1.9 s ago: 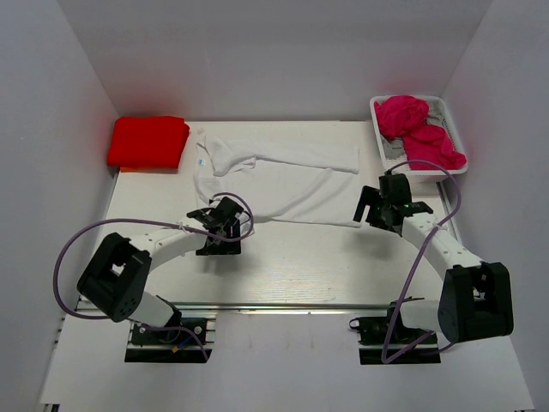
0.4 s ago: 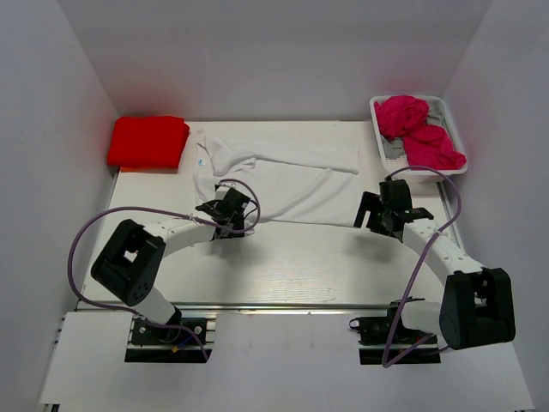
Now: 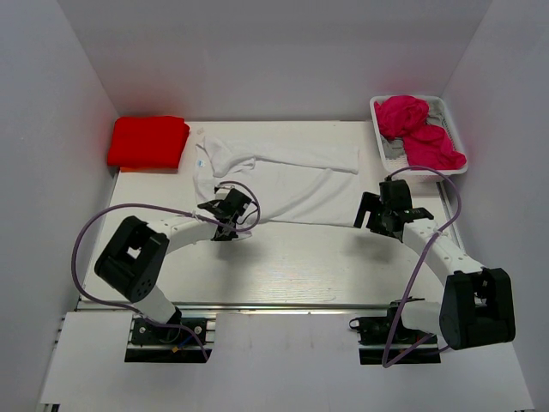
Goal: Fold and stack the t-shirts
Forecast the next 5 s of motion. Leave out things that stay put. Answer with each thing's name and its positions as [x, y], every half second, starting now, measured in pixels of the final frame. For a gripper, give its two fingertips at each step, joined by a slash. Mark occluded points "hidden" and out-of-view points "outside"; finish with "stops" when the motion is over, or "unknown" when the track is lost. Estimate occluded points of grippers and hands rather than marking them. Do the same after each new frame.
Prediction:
robot's left gripper: [222, 235]/[222, 235] [220, 246]/[220, 246] [222, 248]/[222, 248] [223, 248]/[223, 248] [232, 233]/[232, 233] [230, 211]/[230, 211] [232, 194]/[232, 194] [226, 180]/[226, 180] [228, 176]/[228, 176] [209, 154]/[232, 150] [196, 154]/[220, 149]
robot's right gripper: [358, 223]/[383, 231] [353, 226]/[376, 233] [347, 230]/[367, 236] [353, 225]/[356, 226] [356, 226]/[356, 226] [356, 206]/[356, 206] [356, 190]/[356, 190] [355, 175]/[355, 175] [355, 174]/[355, 174] [343, 165]/[366, 168] [339, 162]/[364, 165]

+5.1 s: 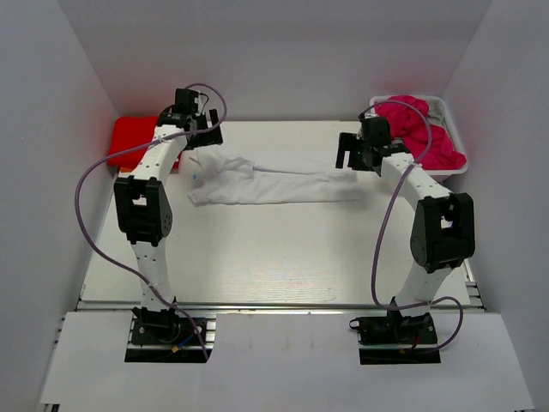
white t-shirt: [273, 177] [273, 177] [273, 177] [275, 173] [284, 182] [290, 195] [292, 198] stops
robot's left gripper: [195, 148]/[219, 143] [231, 176]/[252, 179] [233, 168]/[253, 169] [232, 161]/[253, 159] [256, 148]/[275, 147] [298, 153]/[313, 155] [297, 149]/[313, 151] [291, 111]/[311, 115] [252, 166]/[276, 170] [237, 225]/[262, 228] [250, 257]/[274, 264]
robot's right gripper: [337, 164]/[362, 166] [323, 175]/[346, 176] [323, 178]/[345, 179] [326, 185]/[349, 186] [288, 230]/[308, 225] [254, 274]/[269, 261] [255, 270]/[270, 253] [276, 259]/[298, 246] [298, 245]/[325, 239] [323, 258]/[350, 258] [319, 265]/[345, 266]

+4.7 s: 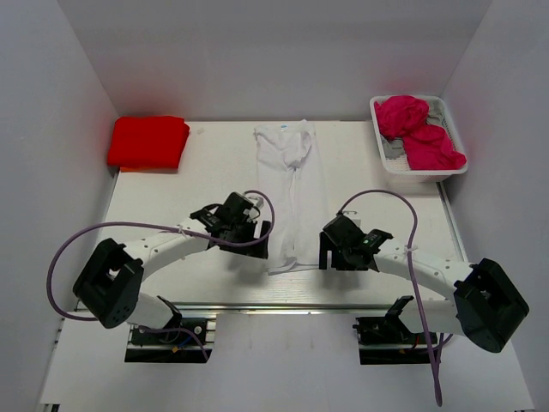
white t-shirt: [293, 198] [293, 198] [293, 198] [293, 198] [293, 201] [291, 184] [291, 175] [292, 171] stops
robot's left gripper: [242, 251]/[267, 256] [254, 260]/[278, 267] [259, 263]/[275, 268] [270, 267]/[270, 267] [270, 263]/[270, 263] [278, 215]/[278, 215] [265, 186]/[265, 186] [266, 173]/[266, 173] [264, 172]/[264, 172] [235, 153]/[257, 147] [225, 177]/[250, 174]
robot's right gripper: [323, 265]/[349, 266] [317, 263]/[343, 264] [317, 259]/[342, 262] [324, 262]/[324, 262] [326, 260]/[326, 260] [318, 215]/[318, 215] [322, 185]/[322, 185] [322, 172]/[322, 172] [318, 171]/[321, 171] [313, 147]/[331, 151] [297, 175]/[318, 174]

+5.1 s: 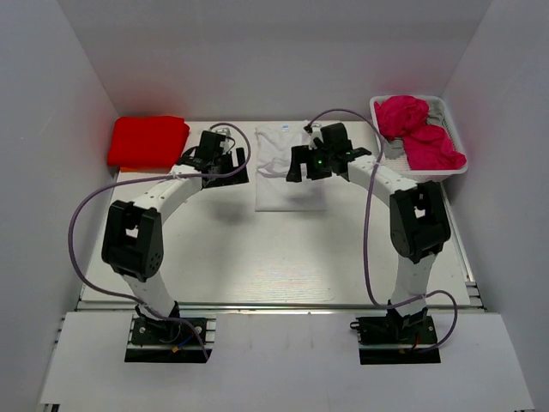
white t-shirt: [290, 167] [290, 167] [290, 167] [290, 167] [290, 167] [290, 167] [290, 167] [290, 167] [291, 173] [290, 188] [288, 185]
robot's left gripper: [223, 183]/[247, 180] [218, 188]/[243, 185] [216, 188]/[242, 186] [214, 190]/[239, 187] [227, 188]/[251, 188] [250, 209]/[273, 212] [255, 207]/[266, 208] [261, 208]/[262, 208] [262, 212]/[262, 212] [263, 213]/[263, 213] [258, 177]/[258, 177]
robot's right gripper: [287, 179]/[307, 176] [271, 184]/[289, 180] [268, 175]/[288, 169] [270, 160]/[291, 154] [300, 150]/[325, 149] [321, 209]/[345, 211] [318, 211]/[337, 214] [323, 210]/[323, 210] [324, 215]/[324, 215] [327, 223]/[327, 223] [325, 176]/[325, 176]

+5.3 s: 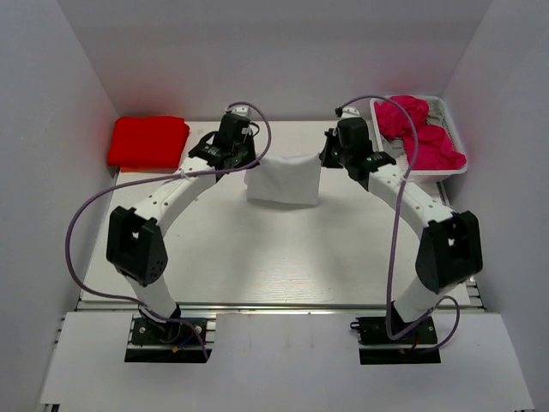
white t-shirt: [284, 179] [284, 173] [282, 169] [280, 167] [280, 167] [278, 166] [277, 165] [277, 165] [276, 165] stops
robot's left gripper: [254, 161]/[254, 161] [250, 157]/[250, 157] [249, 150]/[252, 150] [230, 152]/[252, 145] [245, 139]/[265, 135] [253, 153]/[271, 150] [253, 150]/[270, 148] [241, 121]/[262, 119] [258, 178]/[274, 174] [252, 175]/[270, 172] [233, 153]/[255, 149]
robot's right gripper: [321, 156]/[321, 156] [320, 145]/[320, 145] [315, 144]/[315, 144] [303, 141]/[324, 142] [294, 133]/[313, 133] [288, 156]/[304, 160] [293, 155]/[307, 159] [293, 138]/[309, 138] [284, 179]/[297, 184] [288, 178]/[302, 182] [297, 154]/[315, 152]

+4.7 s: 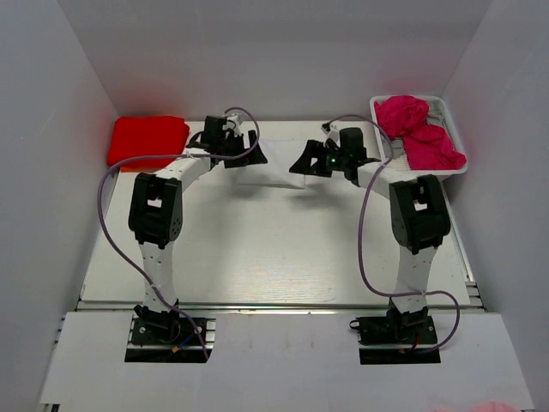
white t-shirt: [272, 163] [272, 163] [272, 163] [272, 163] [267, 166] [237, 156] [206, 141] [182, 124] [163, 118] [155, 128] [147, 134]
robot's left gripper: [247, 164]/[266, 161] [233, 151]/[255, 148] [230, 163]/[252, 160] [243, 161]/[254, 161] [249, 163]/[249, 163] [220, 136]/[220, 136] [197, 123]/[197, 123] [171, 94]/[171, 94] [149, 100]/[149, 100] [136, 114]/[136, 114] [121, 124]/[129, 124]
robot's right gripper: [290, 170]/[305, 171] [300, 162]/[319, 161] [305, 167]/[325, 165] [308, 172]/[328, 170] [314, 174]/[336, 173] [317, 179]/[338, 178] [318, 176]/[340, 175] stops

